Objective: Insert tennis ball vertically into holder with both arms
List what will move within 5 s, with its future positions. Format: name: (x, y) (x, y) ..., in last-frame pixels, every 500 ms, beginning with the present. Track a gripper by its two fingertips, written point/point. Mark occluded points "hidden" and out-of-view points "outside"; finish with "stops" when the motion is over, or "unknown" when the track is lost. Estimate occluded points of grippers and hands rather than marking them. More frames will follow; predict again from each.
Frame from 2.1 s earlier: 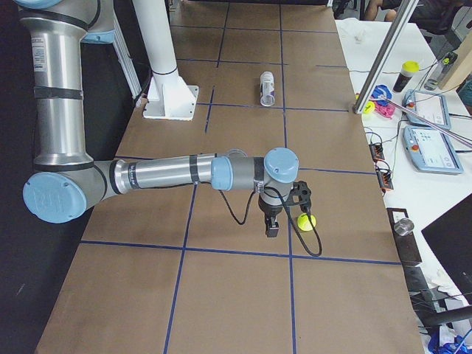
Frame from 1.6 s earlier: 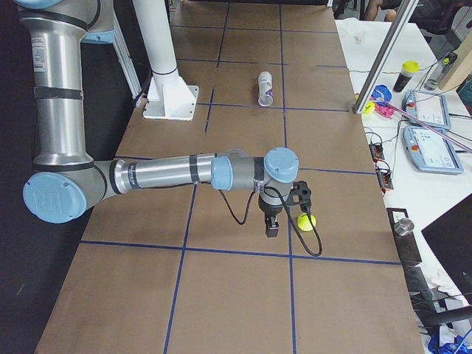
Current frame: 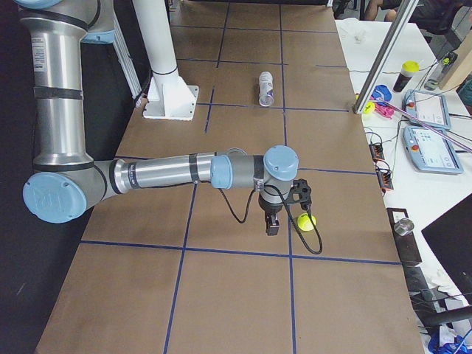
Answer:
robot's left gripper: outside/(258, 2) (263, 4)/(260, 8) (272, 22)/(264, 25) (277, 48)/(265, 50) (279, 73)/(263, 76) (279, 87)/(263, 89) (274, 94)/(258, 95) (273, 96)/(257, 98) (274, 99)/(259, 101) (273, 100)/(259, 102) (275, 96)/(264, 98)

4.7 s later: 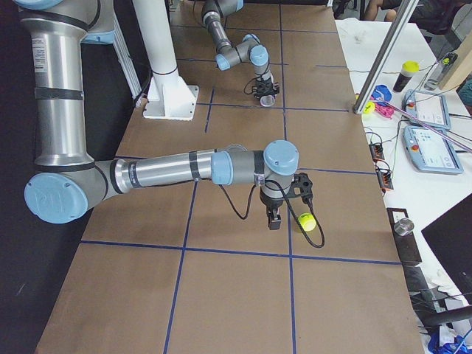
clear tennis ball can: (267, 89) (271, 84) (276, 78) (270, 81) (264, 85) (258, 89) stops
robot's left gripper: (273, 100)/(260, 102) (278, 93)/(266, 96) (286, 80)/(275, 87) (278, 75)/(268, 81) (269, 80)/(260, 86) (266, 83)/(257, 88) stops
robot's right gripper: (267, 200)/(271, 225) (267, 200)/(272, 225) (270, 198)/(276, 222) (271, 190)/(280, 213) (279, 171)/(288, 191) (288, 152)/(296, 171) (290, 145)/(298, 162) (287, 145)/(296, 161) (279, 151)/(286, 166) (275, 158)/(283, 172) (277, 159)/(286, 172)

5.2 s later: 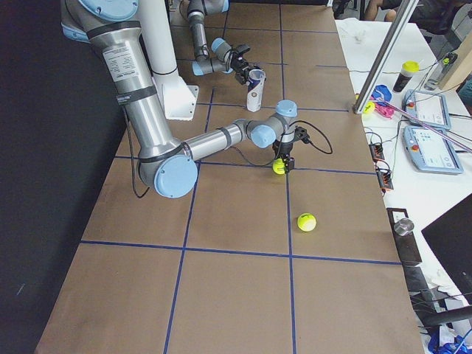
yellow tennis ball: (280, 166) (284, 143) (287, 120) (278, 100) (267, 80) (257, 70) (254, 105) stops
robot's right gripper: (278, 160)/(286, 172) (280, 160)/(287, 169) (286, 119)/(292, 128) (274, 70)/(278, 80) (261, 57)/(264, 68) (258, 60)/(261, 70) (258, 58)/(262, 73) (271, 71)/(276, 86) (296, 126)/(304, 140) (313, 189)/(325, 205) (311, 211)/(324, 228)

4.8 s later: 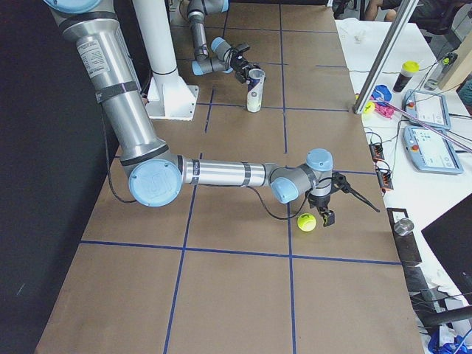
yellow tennis ball: (307, 222) (307, 222) (306, 222) (306, 221) (309, 206) (310, 160) (292, 123) (273, 86) (260, 64) stops
robot's right gripper: (313, 208)/(325, 224) (309, 211)/(322, 228) (305, 212)/(316, 228) (300, 214)/(312, 229) (306, 207)/(315, 218) (306, 150)/(315, 159) (282, 88)/(287, 98) (268, 68)/(270, 79) (260, 62)/(262, 72) stops

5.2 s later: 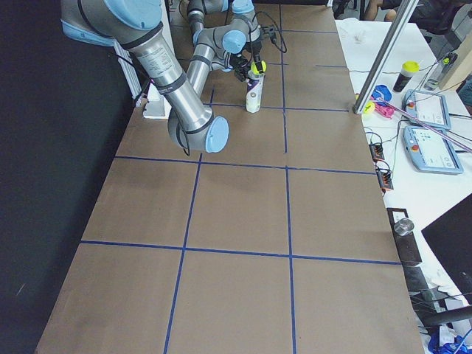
yellow tennis ball: (258, 67) (256, 81) (254, 95) hidden hidden hidden hidden (254, 96) stops
robot's left gripper: (264, 80)/(253, 86) (264, 80)/(253, 86) (264, 78)/(252, 84) (264, 69)/(251, 75) (273, 51)/(260, 57) (292, 45)/(284, 53) (304, 39)/(298, 47) (296, 27)/(293, 34) (287, 7)/(284, 15) outside outside
robot's right gripper: (260, 62)/(262, 73) (258, 60)/(261, 74) (263, 60)/(266, 74) (280, 65)/(284, 81) (294, 100)/(301, 115) (302, 132)/(309, 149) (300, 156)/(308, 175) (297, 178)/(301, 200) (289, 193)/(293, 216) (278, 201)/(282, 225) (266, 210)/(268, 234)

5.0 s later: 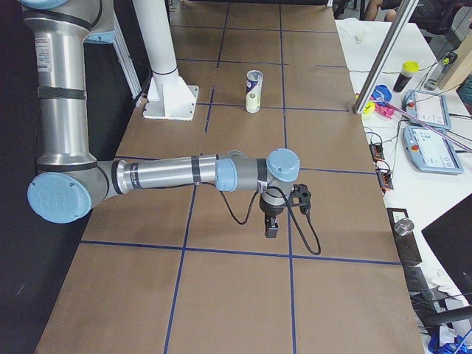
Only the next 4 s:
robot's left gripper: outside outside/(262, 2) outside/(257, 2) (255, 1)/(254, 8) outside/(255, 5) outside/(256, 4) stops
robot's right gripper: (266, 210)/(268, 234) (265, 211)/(267, 236) (266, 211)/(268, 235) (265, 212)/(266, 236) (260, 215)/(261, 240) (254, 217)/(255, 242) (249, 217)/(250, 241) (246, 217)/(246, 242) (242, 219)/(241, 244)

